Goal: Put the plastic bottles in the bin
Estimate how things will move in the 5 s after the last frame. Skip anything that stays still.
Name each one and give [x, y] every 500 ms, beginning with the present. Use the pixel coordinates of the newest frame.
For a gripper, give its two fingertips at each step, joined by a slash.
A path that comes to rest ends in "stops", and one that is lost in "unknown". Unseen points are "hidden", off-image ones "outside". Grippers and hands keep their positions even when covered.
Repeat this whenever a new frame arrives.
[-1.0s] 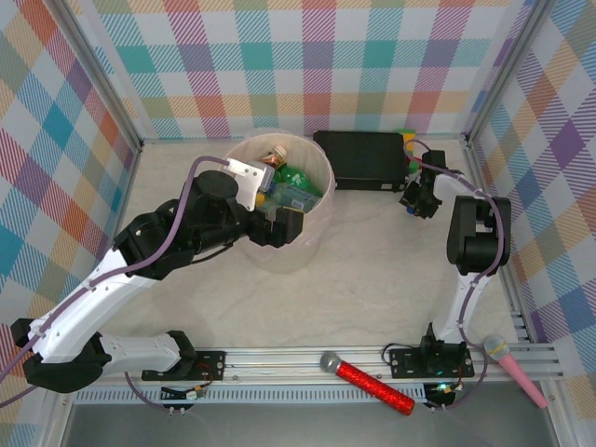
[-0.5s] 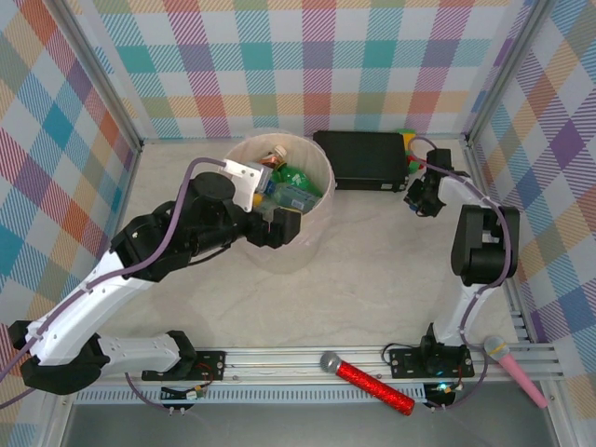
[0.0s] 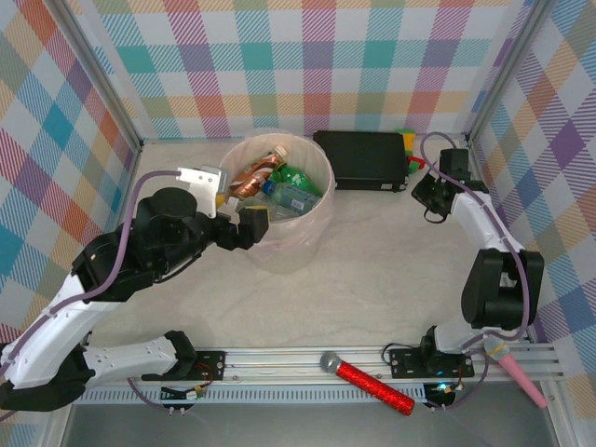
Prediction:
clear bottle with blue label and cap: hidden hidden [388, 136] [344, 138] [322, 137] [297, 138] [279, 149] [277, 172] [281, 170] [281, 164] [277, 167]
robot's left gripper: [225, 198]/[264, 209] [214, 203]/[254, 213] [212, 203]/[252, 212] [207, 203]/[247, 212] [202, 204]/[242, 212] [198, 206]/[238, 214] [190, 210]/[229, 218] [188, 212]/[227, 220] [189, 212]/[229, 221] [197, 212]/[238, 220] [194, 212]/[234, 219]
robot's right gripper: [419, 194]/[426, 199] [408, 177]/[417, 182] [376, 171]/[386, 172] [339, 180]/[349, 177] [323, 176]/[333, 172] [306, 175]/[315, 170] [294, 181]/[303, 175] [293, 191]/[312, 176] [297, 178]/[323, 160] [303, 172]/[338, 154] [282, 153]/[293, 148]

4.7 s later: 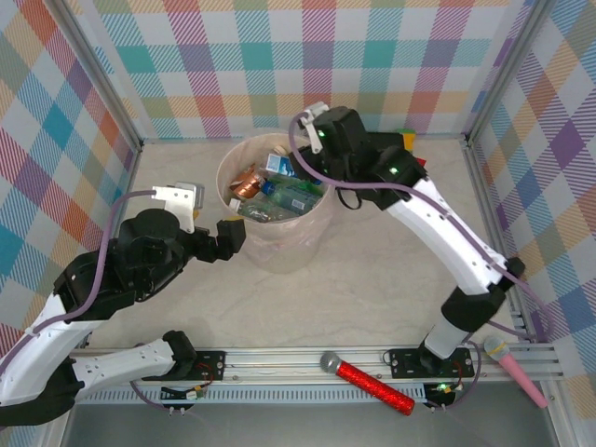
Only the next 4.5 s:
clear bottle with blue label and cap: [279, 165] [276, 169] [272, 173] stops
robot's left gripper: [199, 211]/[239, 219] [191, 212]/[231, 220] [192, 214]/[232, 221] [191, 214]/[232, 221] [187, 206]/[231, 208] [143, 201]/[182, 185] [143, 234]/[175, 217] [166, 227]/[196, 215] [188, 226]/[219, 223] [187, 224]/[218, 220]
robot's right gripper: [299, 153]/[320, 144] [275, 158]/[285, 153] [268, 173]/[277, 167] [271, 172]/[286, 164] [339, 170]/[379, 161] [388, 190]/[427, 192] [396, 214]/[431, 214] stops

